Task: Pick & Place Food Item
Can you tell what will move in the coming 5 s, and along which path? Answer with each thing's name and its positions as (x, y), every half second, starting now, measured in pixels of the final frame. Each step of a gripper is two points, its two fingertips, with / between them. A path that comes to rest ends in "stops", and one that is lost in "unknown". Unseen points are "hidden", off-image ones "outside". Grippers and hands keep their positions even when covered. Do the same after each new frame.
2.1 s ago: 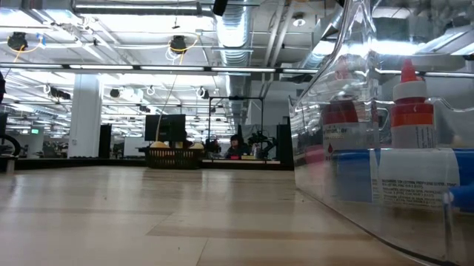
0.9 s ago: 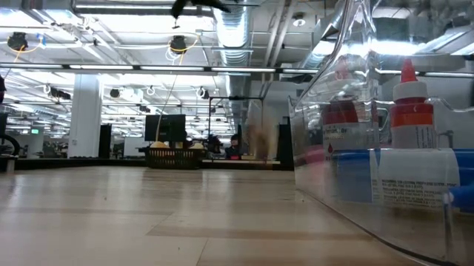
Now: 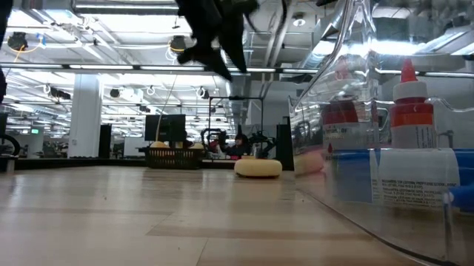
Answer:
tan bagel: (258, 168) (258, 168) (258, 168) (260, 165) (229, 127) (173, 112) (173, 139) (177, 142) (175, 140) (173, 142) (171, 144)
robot's left gripper: (234, 75)/(246, 67) (233, 147)/(249, 145) (241, 163)/(258, 162) (245, 169)/(259, 168) (238, 137)/(241, 137) (172, 106)/(173, 107) (169, 134)/(170, 135) (174, 138)/(178, 141) (169, 133)/(176, 138) (167, 133)/(175, 139) (164, 124)/(175, 132)

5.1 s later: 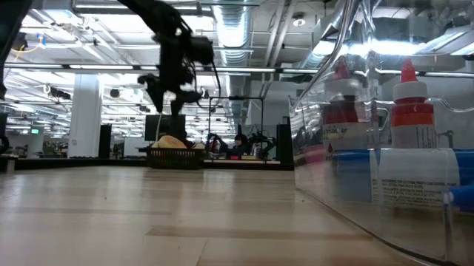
robot's left gripper: (163, 116)/(175, 123) (175, 53)/(185, 46) (151, 19)/outside (120, 47)/(110, 30) (126, 76)/(127, 67) (127, 85)/(128, 78) (127, 89)/(128, 82) stops
robot's right gripper: outside/(323, 2) outside/(326, 8) outside outside outside (275, 14)/(270, 39) (349, 26)/(337, 50) (373, 40)/(360, 59) (380, 55)/(366, 72) (376, 64)/(364, 82) (376, 64)/(364, 82)

